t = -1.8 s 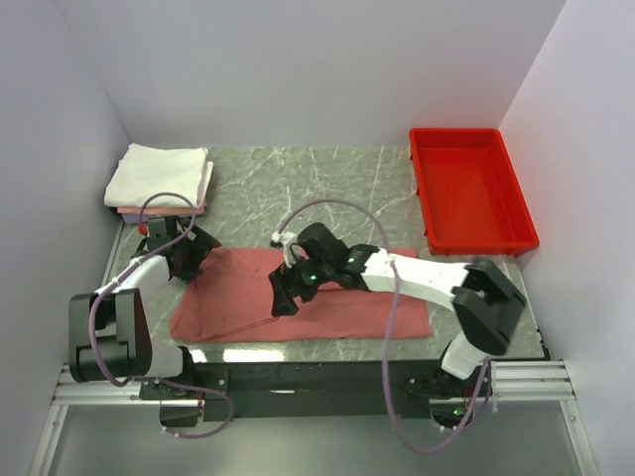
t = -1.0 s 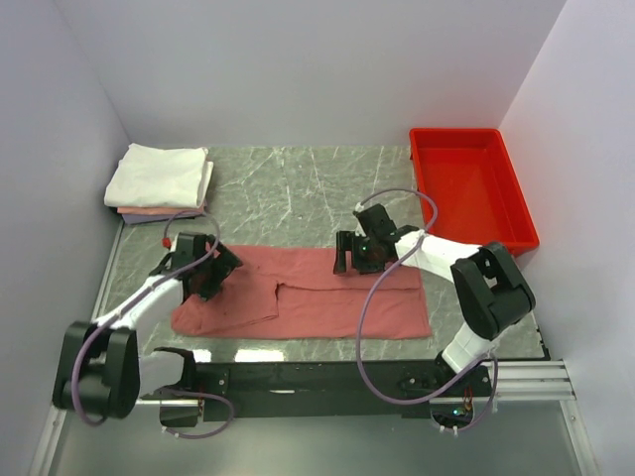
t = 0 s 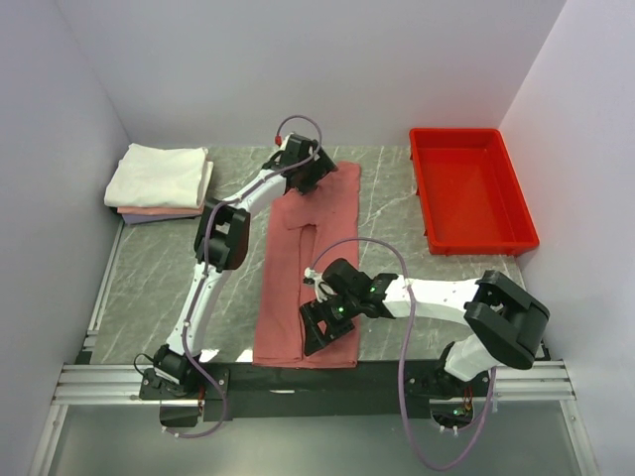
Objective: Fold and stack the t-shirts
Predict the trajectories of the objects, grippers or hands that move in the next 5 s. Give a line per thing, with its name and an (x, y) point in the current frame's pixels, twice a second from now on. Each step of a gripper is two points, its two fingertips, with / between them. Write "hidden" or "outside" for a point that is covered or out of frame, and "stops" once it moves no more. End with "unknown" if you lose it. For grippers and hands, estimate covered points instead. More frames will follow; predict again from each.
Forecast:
salmon-red t-shirt: (311, 268) (310, 260) (310, 255) (310, 252) (310, 252) (310, 252) (310, 252) (310, 252) (308, 242) (307, 231) (307, 221)
robot's left gripper: (316, 189)/(337, 172) (312, 181)/(330, 161) (294, 179)/(317, 163) (271, 247)/(300, 235) (257, 336)/(291, 325) (254, 354)/(271, 346) (263, 353)/(269, 350) (267, 350)/(267, 350) (267, 348)/(267, 348) (272, 317)/(273, 317) (269, 250)/(269, 250)
robot's right gripper: (305, 353)/(324, 342) (304, 336)/(324, 323) (317, 289)/(343, 282) (344, 272)/(371, 272) (344, 301)/(370, 300) (345, 319)/(369, 318) (343, 327)/(365, 327) (342, 336)/(356, 335) (353, 340)/(354, 340) (343, 296)/(344, 296) (341, 241)/(342, 241)

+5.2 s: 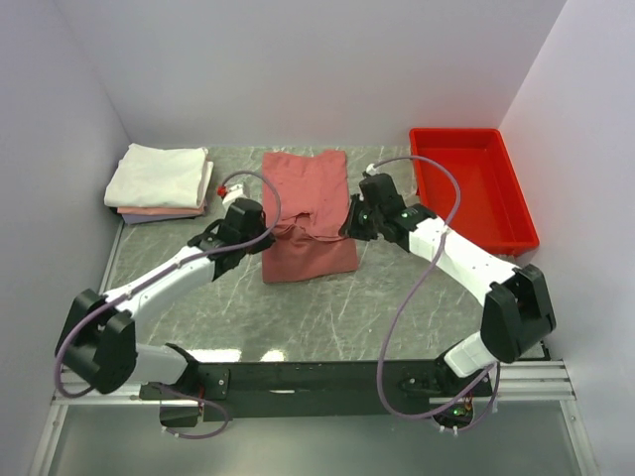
salmon-red t-shirt: (308, 216) (308, 213) (308, 212) (308, 211) (308, 211) (308, 211) (308, 211) (308, 211) (307, 216) (307, 224) (307, 245)
robot's left gripper: (272, 236)/(272, 236) (274, 218)/(274, 218) (275, 214)/(275, 214) (266, 216)/(277, 211) (249, 231)/(277, 216) (251, 269)/(274, 255) (261, 269)/(266, 266) (265, 267)/(265, 267) (265, 266)/(265, 266) (262, 278)/(262, 278) (256, 303)/(256, 303)
robot's right gripper: (342, 232)/(342, 232) (344, 219)/(344, 219) (343, 215)/(344, 216) (334, 209)/(349, 214) (338, 221)/(360, 228) (347, 257)/(370, 264) (344, 257)/(367, 265) (344, 257)/(365, 264) (347, 259)/(356, 262) (353, 268)/(353, 268) (351, 300)/(351, 300)

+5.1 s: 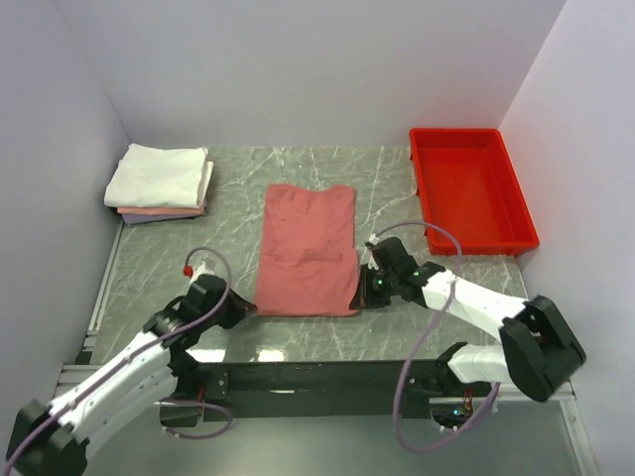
salmon-red t-shirt: (308, 252) (307, 265) (304, 264) (301, 263) (298, 263) (298, 257) (300, 249) stops
robot's left gripper: (254, 307)/(254, 307) (245, 314)/(245, 313) (236, 307)/(236, 307) (231, 274)/(231, 274) (237, 241)/(237, 241) (240, 218)/(240, 218) (246, 203)/(246, 203) (242, 206)/(257, 196) (243, 212)/(268, 194) (236, 244)/(262, 226) (241, 249)/(264, 235)
robot's right gripper: (351, 306)/(351, 306) (351, 318)/(351, 318) (354, 323)/(354, 323) (353, 285)/(353, 285) (351, 266)/(351, 266) (351, 246)/(351, 246) (350, 224)/(350, 224) (344, 207)/(355, 213) (343, 212)/(362, 219) (359, 232)/(384, 238) (374, 230)/(401, 236)

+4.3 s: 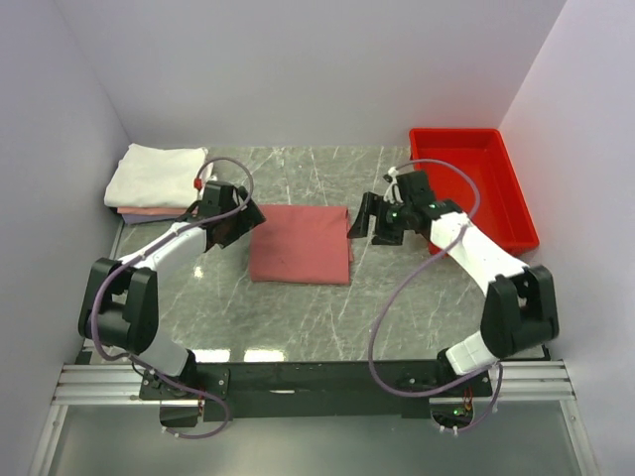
salmon-red t-shirt: (301, 244) (301, 244) (301, 244) (310, 243) (301, 237) (270, 219) (236, 197) (217, 184) (206, 167) (193, 160) (173, 163)
robot's left gripper: (238, 236)/(264, 219) (237, 252)/(263, 235) (252, 245)/(269, 236) (275, 234)/(277, 234) (264, 226)/(265, 226) (238, 197)/(238, 197) (210, 164)/(211, 164) (196, 141)/(197, 141) (191, 123)/(192, 123) (170, 117)/(171, 117) (135, 129)/(135, 129)
robot's right gripper: (348, 235)/(371, 241) (371, 228)/(398, 234) (376, 231)/(404, 238) (377, 234)/(405, 240) (378, 239)/(407, 245) (381, 238)/(409, 244) (383, 237)/(412, 244) (384, 238)/(412, 244) stops

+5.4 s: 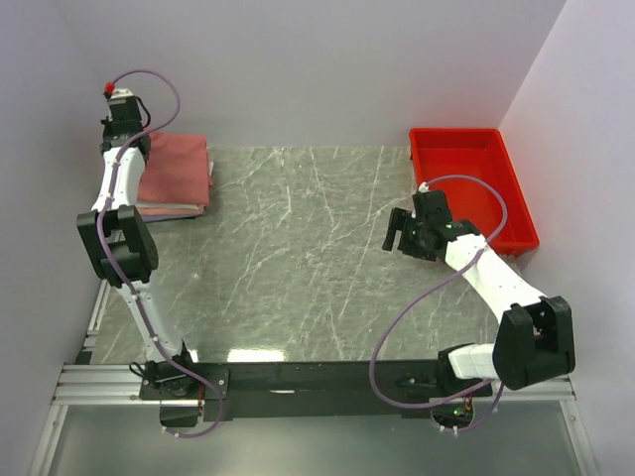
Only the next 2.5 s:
robot's left gripper: (118, 151)/(118, 151) (114, 152)/(115, 151) (89, 154)/(123, 143) (148, 101)/(186, 87) (197, 191)/(229, 175) (199, 259)/(225, 240)
robot's right gripper: (385, 247)/(413, 254) (389, 250)/(418, 257) (392, 248)/(421, 256) (393, 237)/(422, 245) (397, 237)/(426, 243) (397, 244)/(425, 252)

